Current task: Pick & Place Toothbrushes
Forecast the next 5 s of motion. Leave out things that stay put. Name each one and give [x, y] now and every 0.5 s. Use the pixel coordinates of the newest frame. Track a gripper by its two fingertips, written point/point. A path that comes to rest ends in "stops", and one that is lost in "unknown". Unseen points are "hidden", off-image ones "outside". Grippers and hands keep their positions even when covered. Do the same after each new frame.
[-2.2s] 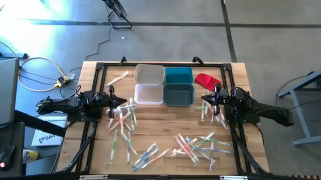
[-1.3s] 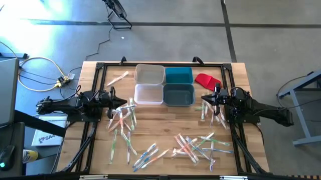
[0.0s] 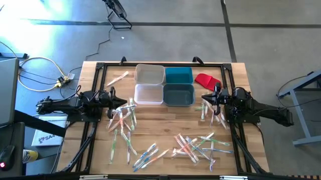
robot's right gripper: [202, 97]/[202, 97] [202, 97]/[202, 97] [202, 97]/[202, 97] [203, 94]/[203, 94] [204, 88]/[204, 88] [202, 87]/[202, 87] [204, 91]/[205, 91] [204, 95]/[204, 95] [203, 98]/[205, 96] [208, 99]/[210, 97] [208, 104]/[210, 102]

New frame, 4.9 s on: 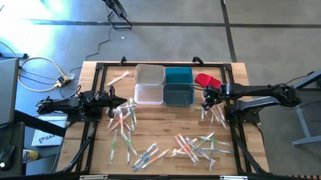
wrapped orange toothbrush: [211, 109] [211, 109] [211, 109] [211, 109] [211, 109] [208, 107] [204, 95] [196, 82] [184, 78] [177, 71] [174, 67]
robot's right gripper: [208, 103]/[210, 101] [206, 104]/[209, 103] [206, 105]/[209, 103] [207, 104]/[208, 104] [207, 104]/[208, 104] [202, 100]/[203, 100] [198, 90]/[198, 90] [192, 76]/[192, 76] [182, 72]/[182, 72] [175, 65]/[175, 65] [171, 62]/[172, 62]

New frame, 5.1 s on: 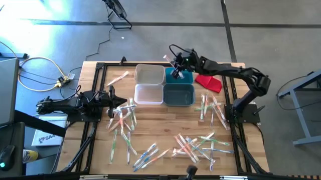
wrapped orange toothbrush: [174, 66] [176, 68] [178, 71] [178, 72] [178, 74] [178, 76] stops
robot's right gripper: [172, 63]/[172, 63] [174, 64]/[174, 64] [175, 68]/[175, 68] [175, 70]/[175, 70] [176, 72]/[176, 72] [176, 72]/[176, 71] [176, 69]/[177, 67] [182, 75]/[183, 74] [185, 78]/[185, 77] [188, 83]/[188, 83] [191, 90]/[191, 90]

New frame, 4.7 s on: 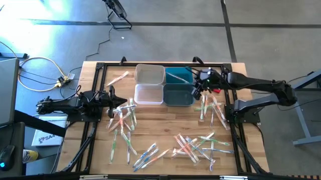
robot's left gripper: [128, 102]/[128, 102] [128, 102]/[128, 102] [128, 102]/[128, 102] [128, 102]/[128, 102] [128, 102]/[128, 102] [128, 101]/[128, 102] [125, 96]/[125, 96] [127, 96]/[127, 97] [125, 94]/[125, 95] [125, 99]/[125, 99] [126, 101]/[127, 103]
robot's right gripper: [192, 85]/[192, 85] [190, 89]/[190, 89] stops

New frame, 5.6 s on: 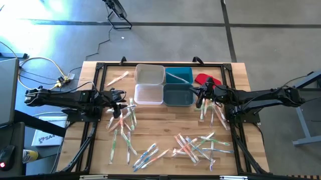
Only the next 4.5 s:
wrapped dark purple toothbrush: [121, 108] [121, 108] [121, 108] [121, 108] [121, 108] [122, 107] [124, 103] [122, 95] [116, 99] [122, 104]
robot's left gripper: [126, 102]/[127, 106] [126, 103]/[127, 107] [125, 104]/[126, 109] [124, 105]/[125, 110] [124, 106]/[125, 109] [125, 107]/[125, 108] [128, 102]/[128, 103] [127, 93]/[127, 94] [120, 97]/[121, 98] [126, 103]/[127, 103]

